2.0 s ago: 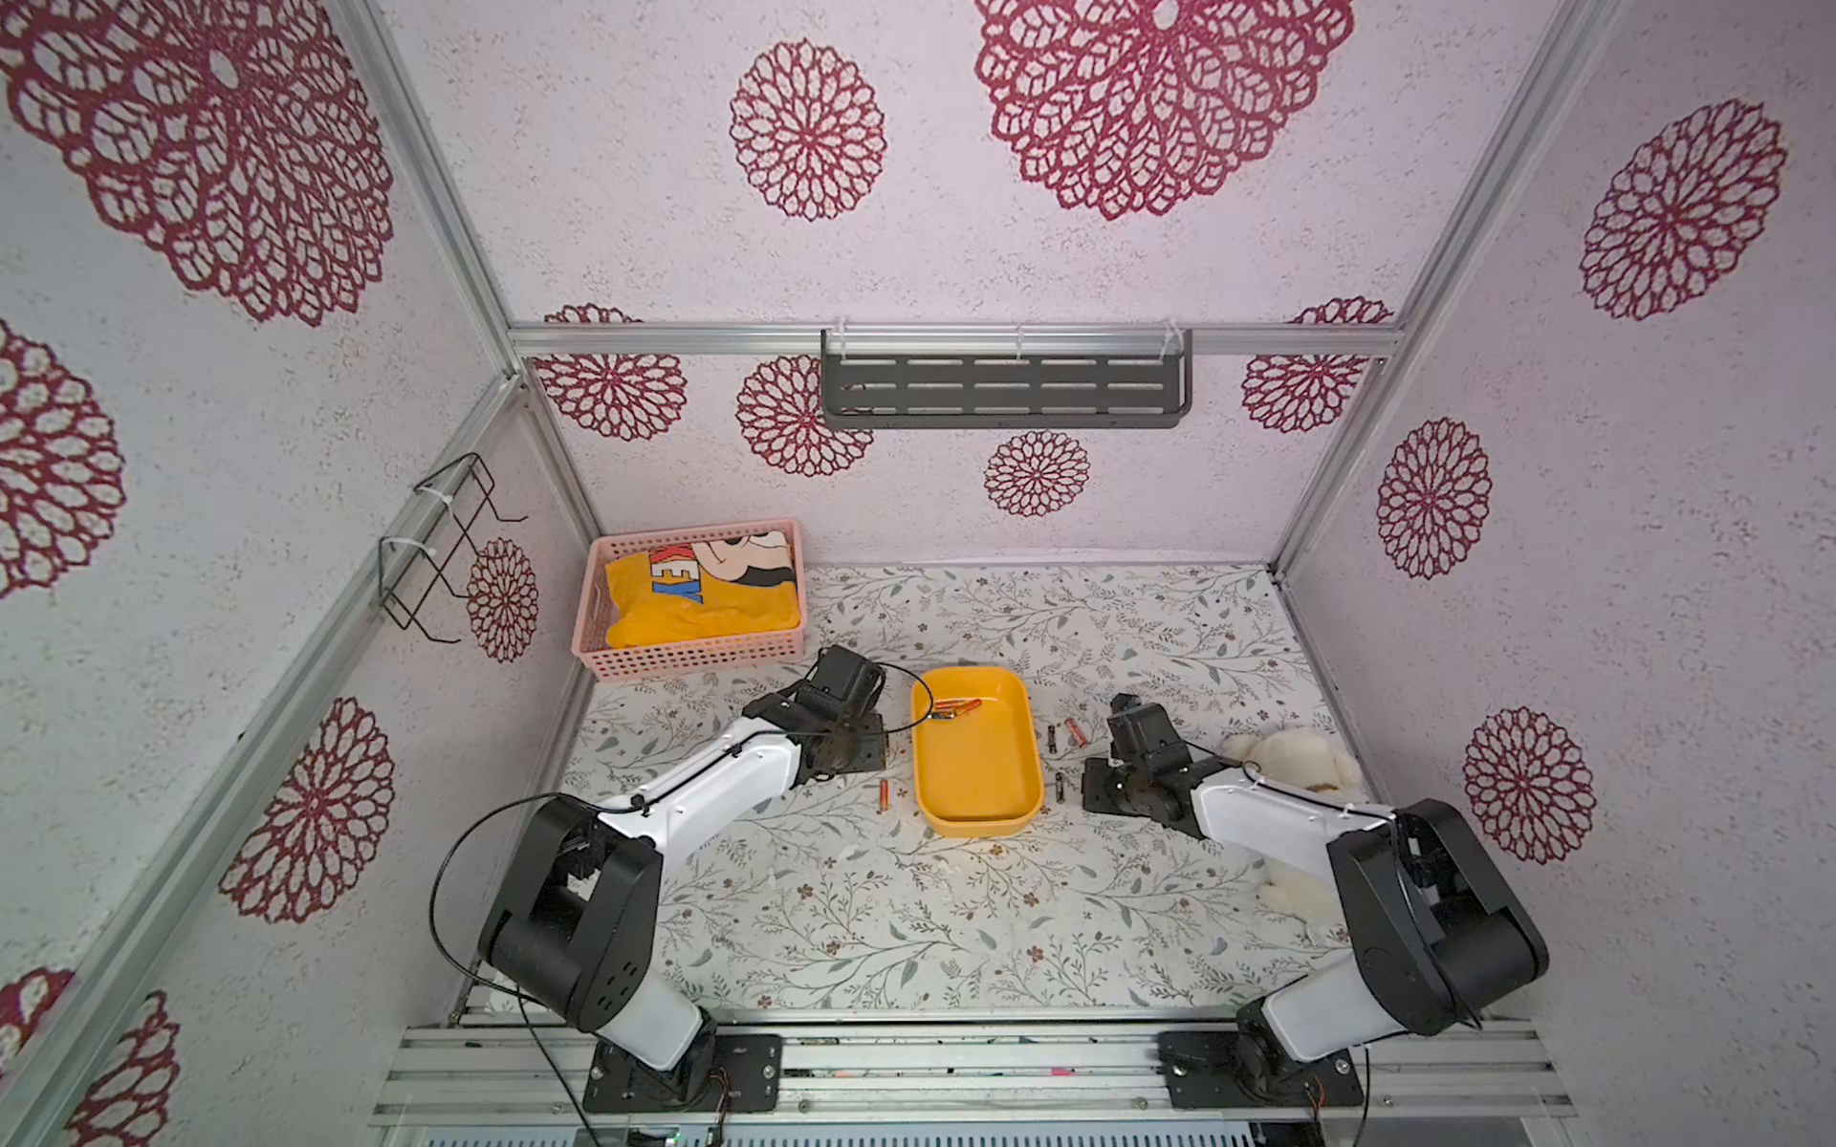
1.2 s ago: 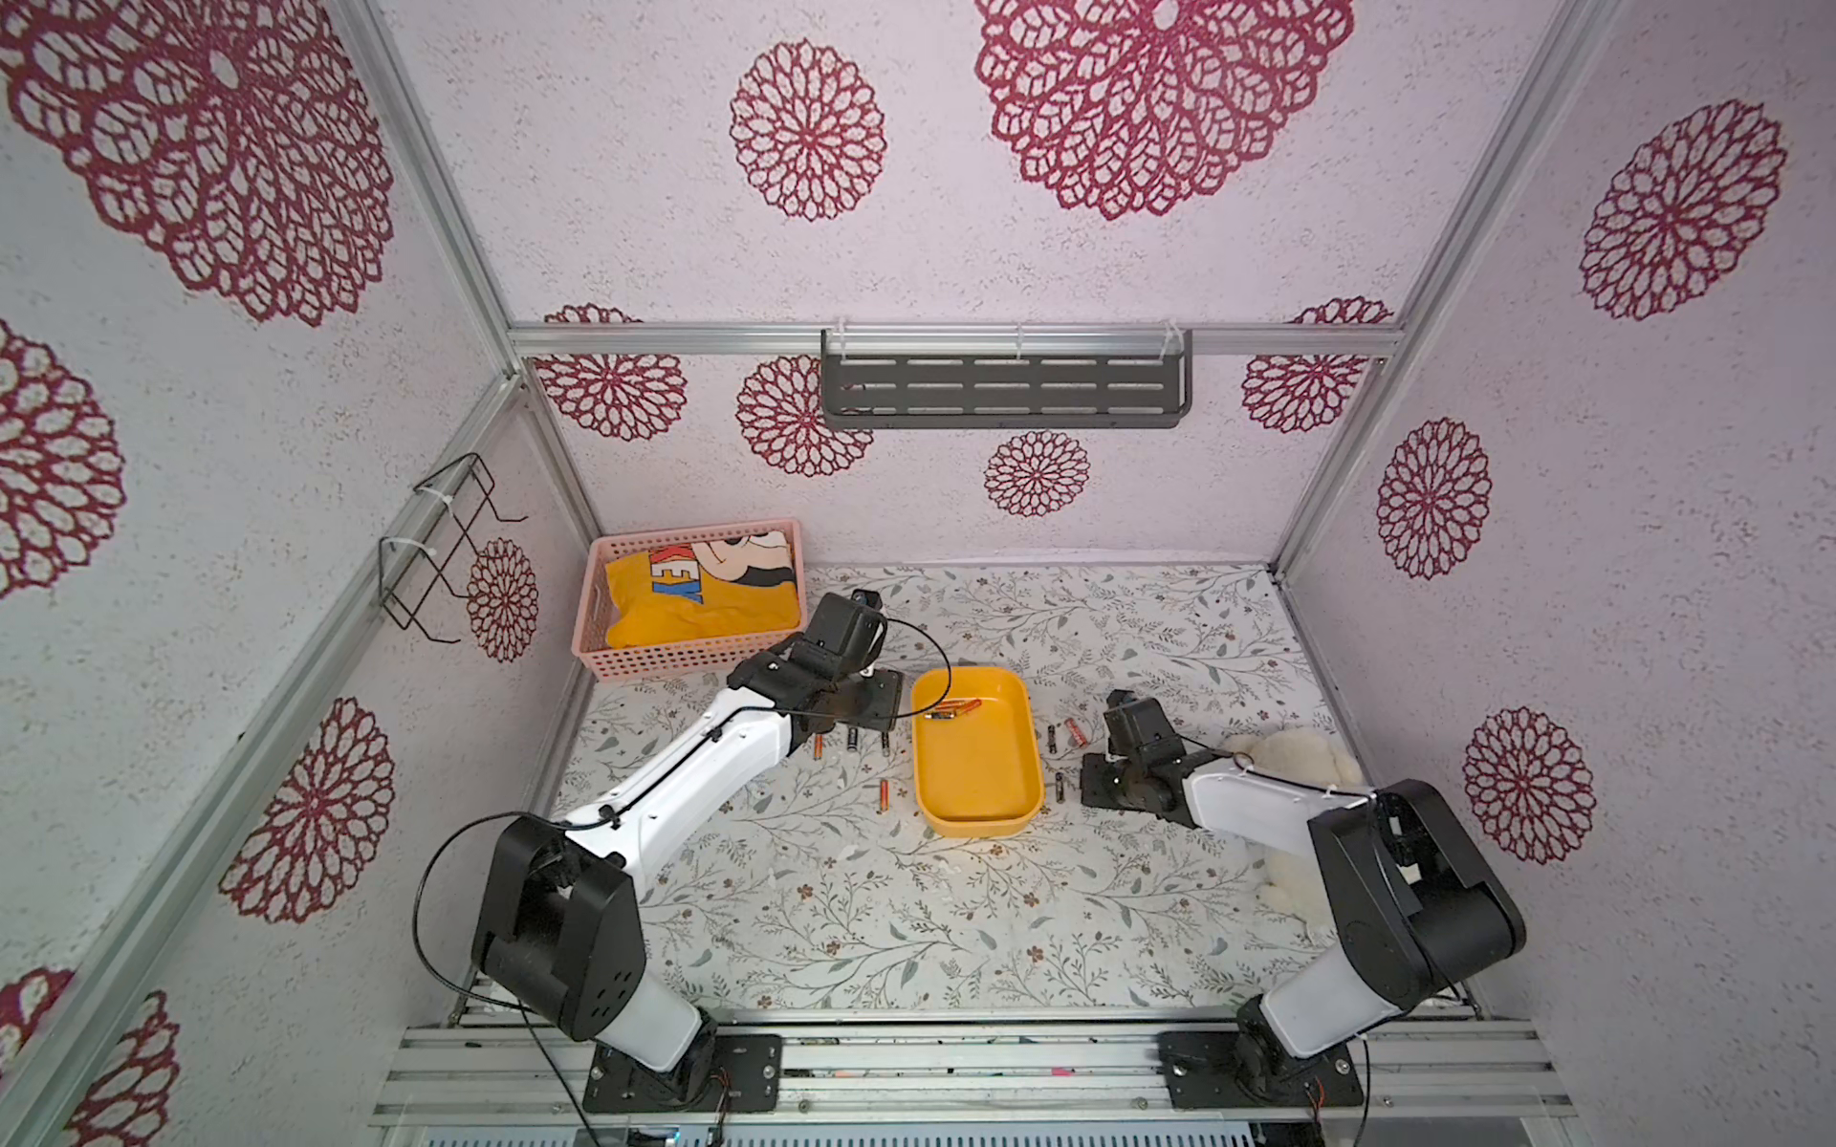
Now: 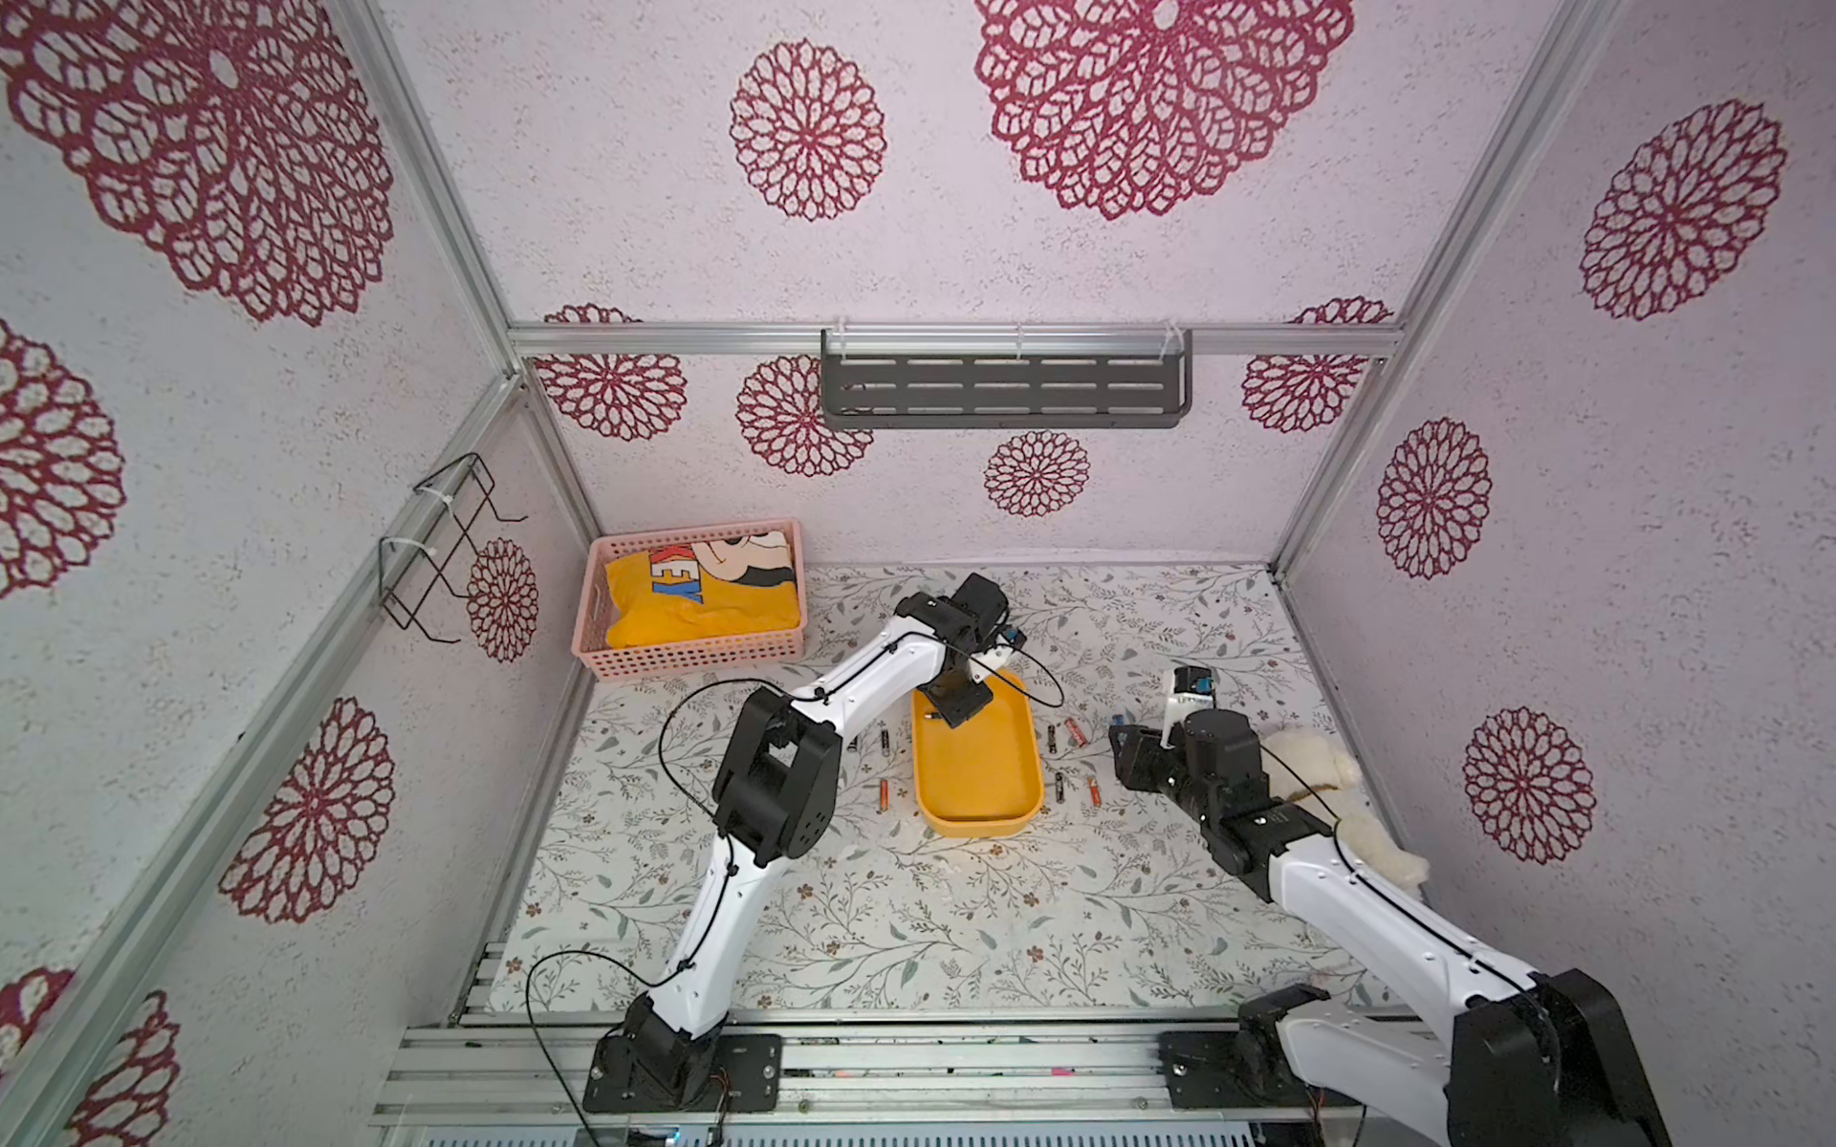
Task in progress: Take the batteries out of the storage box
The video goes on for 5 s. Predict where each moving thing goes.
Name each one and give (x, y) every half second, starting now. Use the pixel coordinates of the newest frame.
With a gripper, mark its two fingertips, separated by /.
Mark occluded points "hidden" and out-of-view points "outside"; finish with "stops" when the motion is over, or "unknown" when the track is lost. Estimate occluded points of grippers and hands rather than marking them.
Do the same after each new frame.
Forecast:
black battery: (944, 714) hidden hidden hidden hidden hidden (846, 795) stops
robot's left gripper: (946, 695)/(964, 716) (934, 705)/(950, 725) (937, 716)/(946, 728) (943, 721)/(945, 723) (948, 672)/(951, 673) (840, 751)/(843, 751) (846, 787)/(849, 787) (837, 792)/(857, 791) (834, 770)/(867, 767) (837, 711)/(878, 708) (821, 724)/(864, 725)
robot's right gripper: (1110, 731)/(1140, 735) (1110, 729)/(1141, 734) (1113, 729)/(1144, 734) (1120, 724)/(1154, 729) (1118, 724)/(1153, 729) (1044, 705)/(1077, 701) (994, 705)/(1024, 699) (991, 710)/(1021, 704) (968, 707)/(996, 706) (964, 696)/(991, 699) (949, 684)/(974, 687)

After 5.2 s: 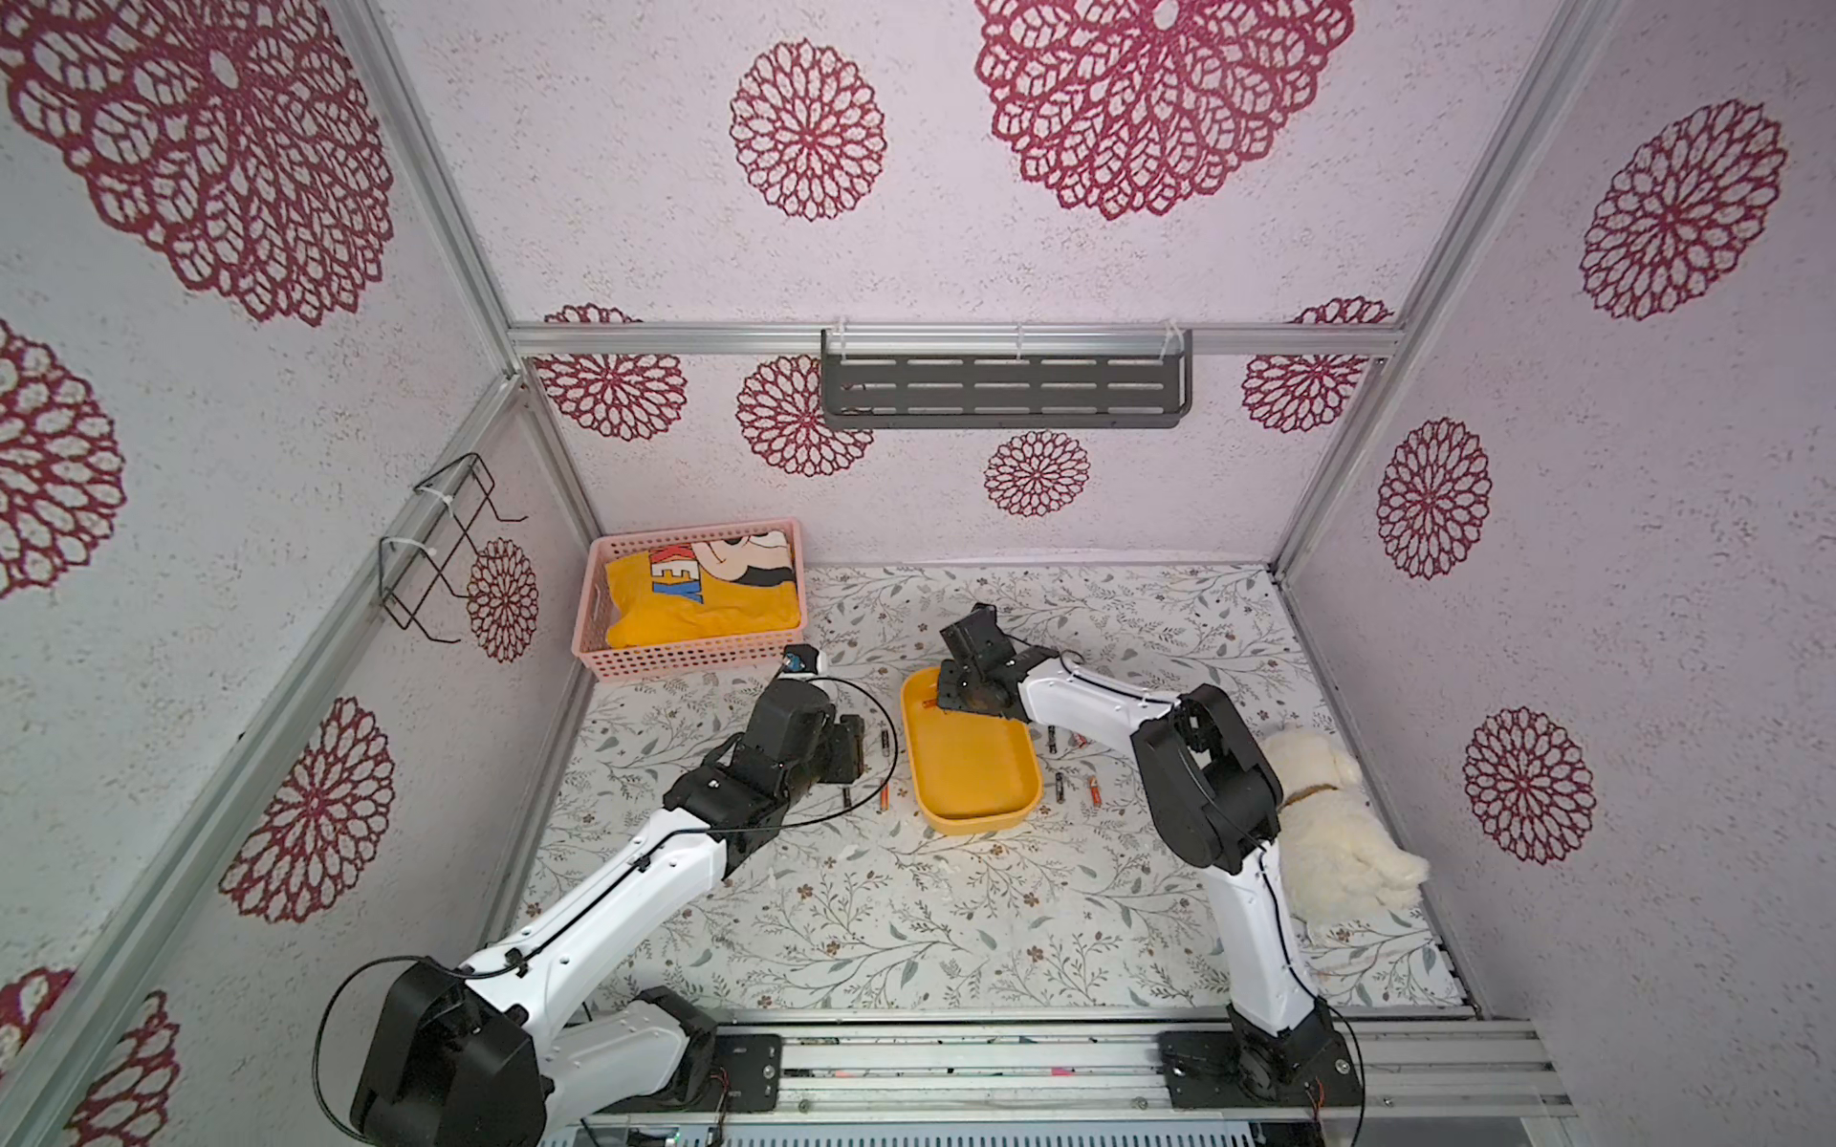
robot's left gripper: (818, 726)/(862, 726) (814, 727)/(858, 727) (816, 731)/(860, 731) (817, 721)/(862, 721) (827, 697)/(872, 700) (856, 709)/(904, 719) (862, 704)/(909, 720) (879, 669)/(927, 689) (925, 658)/(952, 672) (930, 679)/(957, 697) (939, 678)/(963, 700)
robot's right gripper: (947, 685)/(972, 689) (949, 696)/(971, 700) (958, 701)/(963, 702) (953, 713)/(958, 714) (985, 680)/(990, 681) (1118, 756)/(1124, 757) (1128, 774)/(1134, 776) (1122, 770)/(1142, 774) (1132, 721)/(1164, 728) stops

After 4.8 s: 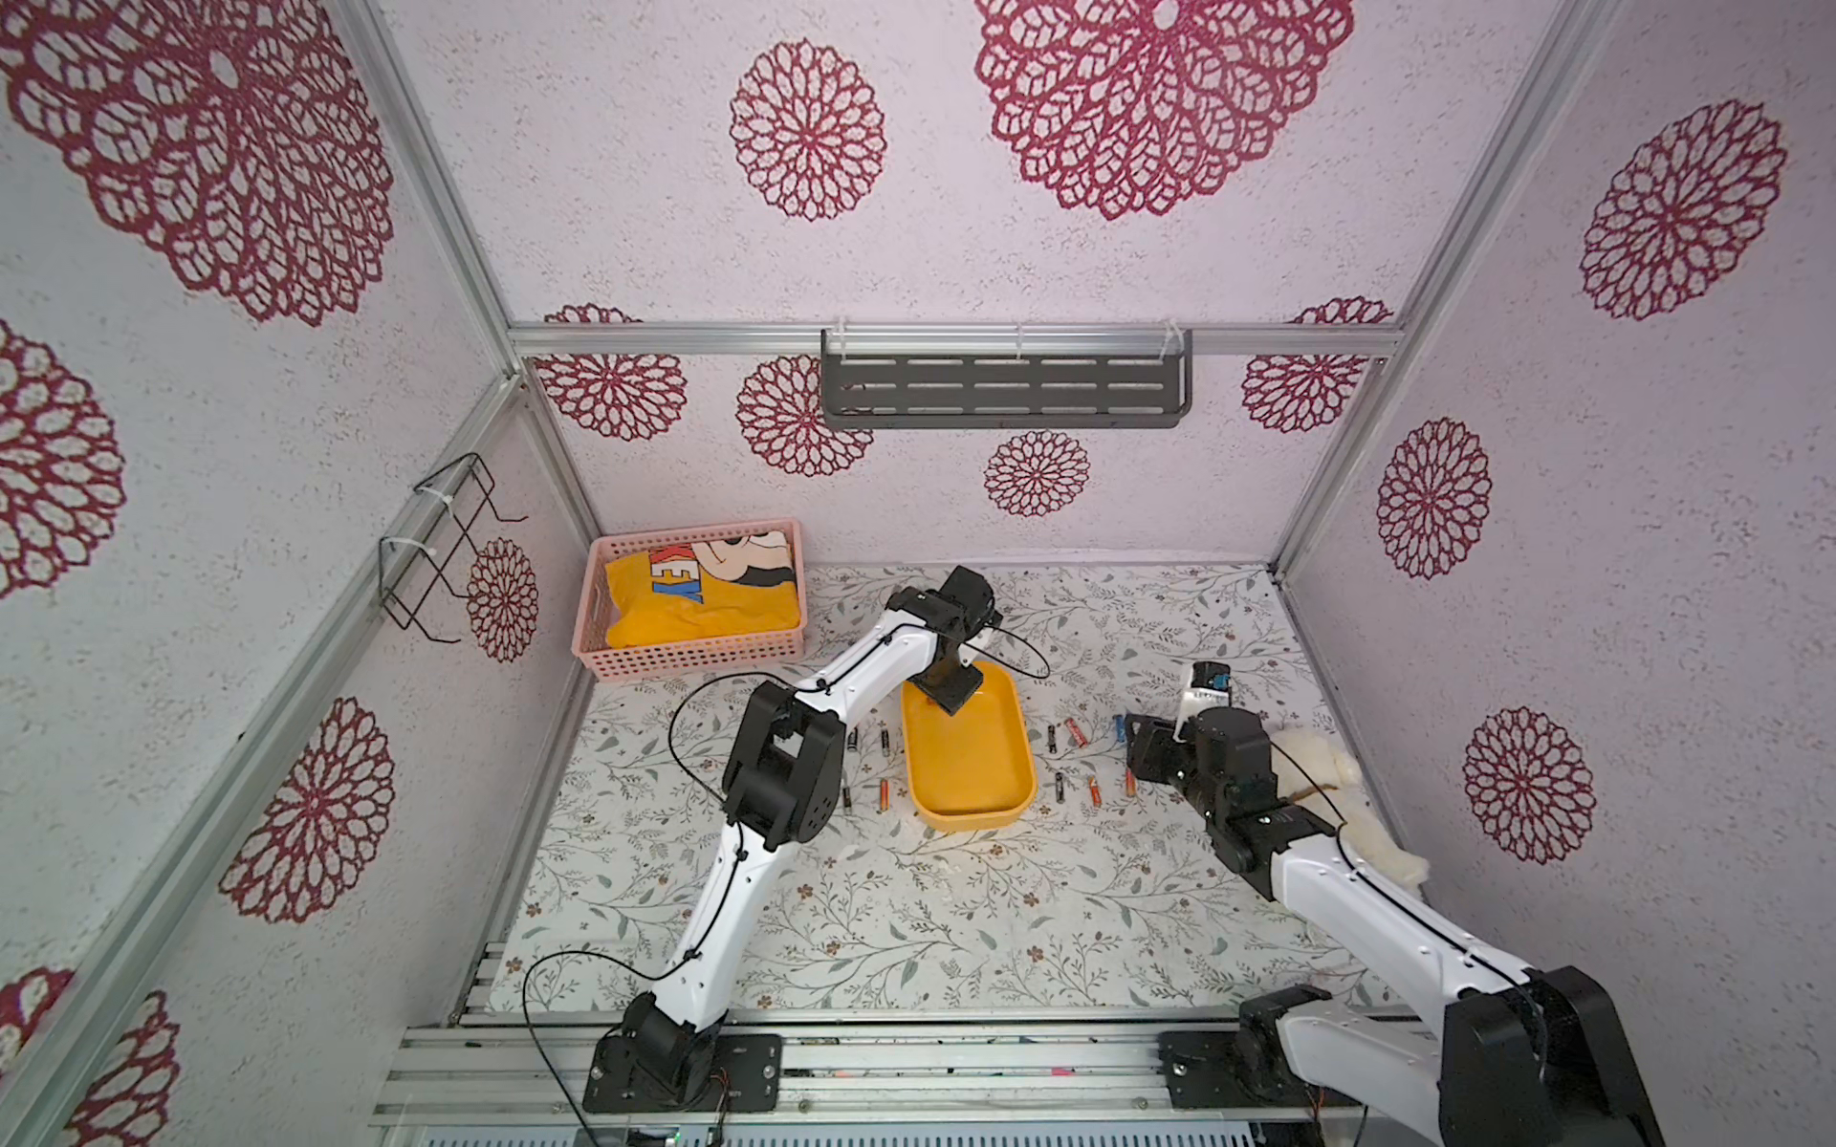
robot's right gripper: (1127, 720)/(1158, 726) (1144, 716)/(1175, 721) (1153, 714)/(1185, 719) (1152, 715)/(1184, 721) (1154, 715)/(1186, 720) (1164, 718)/(1198, 723) (1164, 718)/(1199, 724) (1174, 717)/(1209, 724) (1190, 715)/(1229, 723) stops

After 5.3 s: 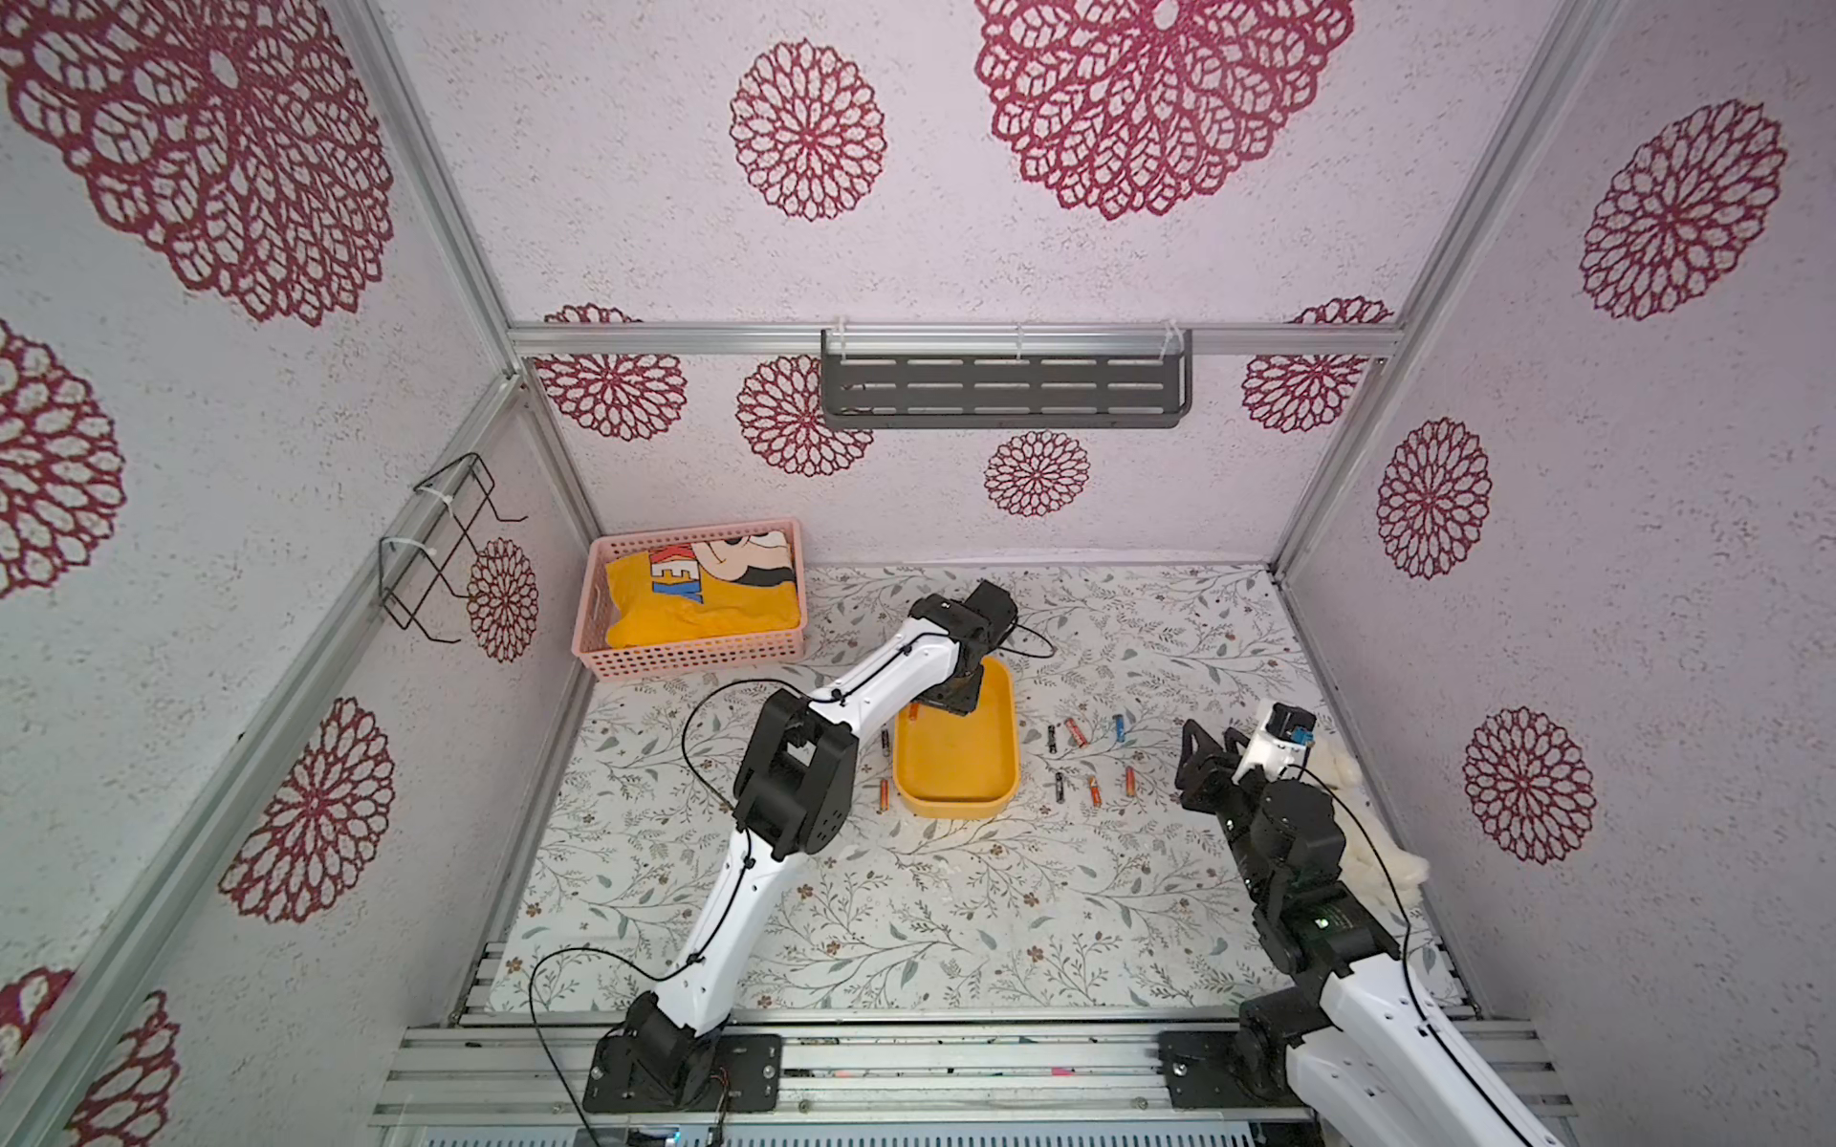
orange battery: (915, 711) hidden hidden hidden hidden hidden hidden hidden hidden hidden (823, 786)
robot's left gripper: (917, 693)/(946, 701) (912, 707)/(941, 714) (923, 707)/(944, 710) (936, 705)/(944, 705) (936, 707)/(941, 707) (883, 678)/(889, 678) (812, 790)/(817, 790) (815, 784)/(826, 783) (814, 792)/(836, 791) (791, 720)/(836, 719) (654, 735)/(729, 718)
robot's right gripper: (1187, 724)/(1226, 733) (1188, 724)/(1227, 732) (1200, 721)/(1241, 731) (1202, 726)/(1242, 736) (1180, 726)/(1219, 734) (1124, 730)/(1160, 731) (1070, 738)/(1106, 728) (1091, 722)/(1133, 713) (1107, 716)/(1152, 710) (1135, 710)/(1195, 713) (1188, 733)/(1260, 746)

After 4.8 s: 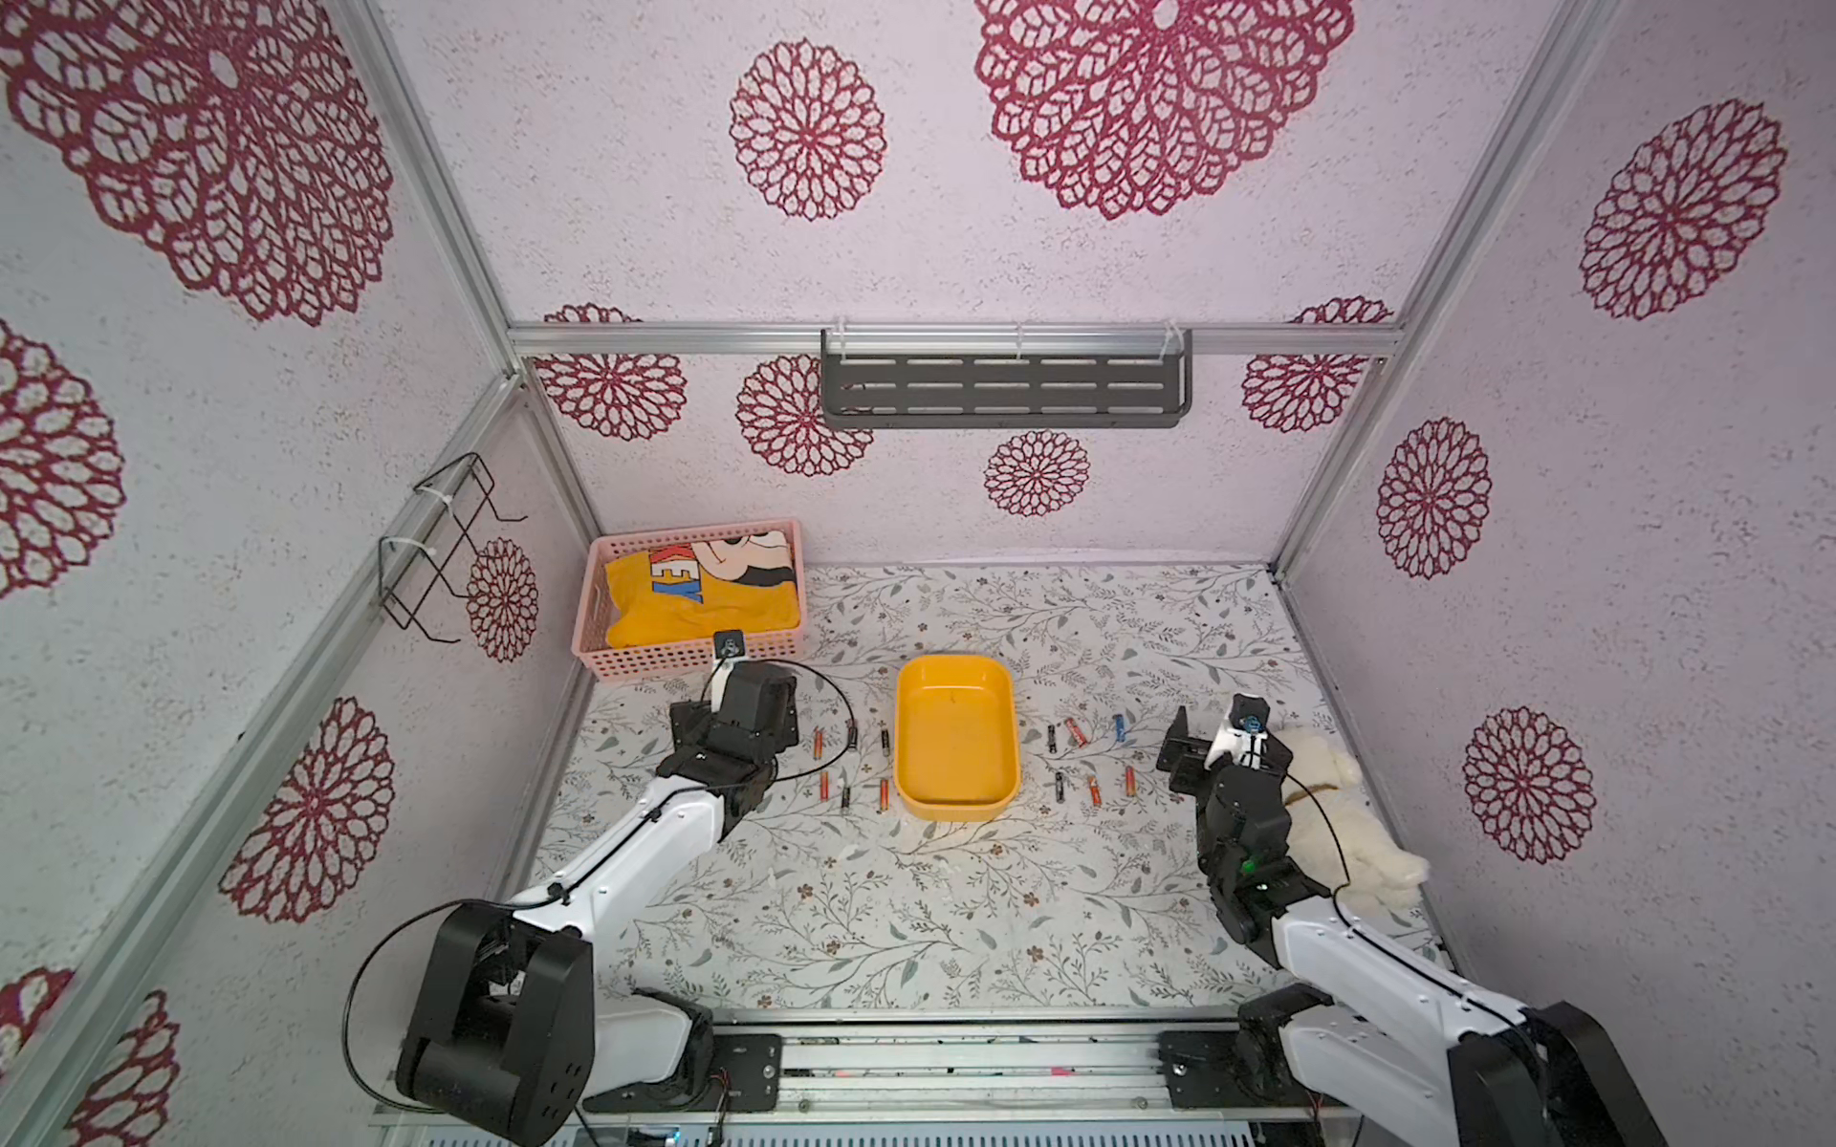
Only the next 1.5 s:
robot's left gripper: (692, 711)/(768, 700) (613, 767)/(688, 739) (633, 714)/(705, 698) (631, 707)/(703, 690)

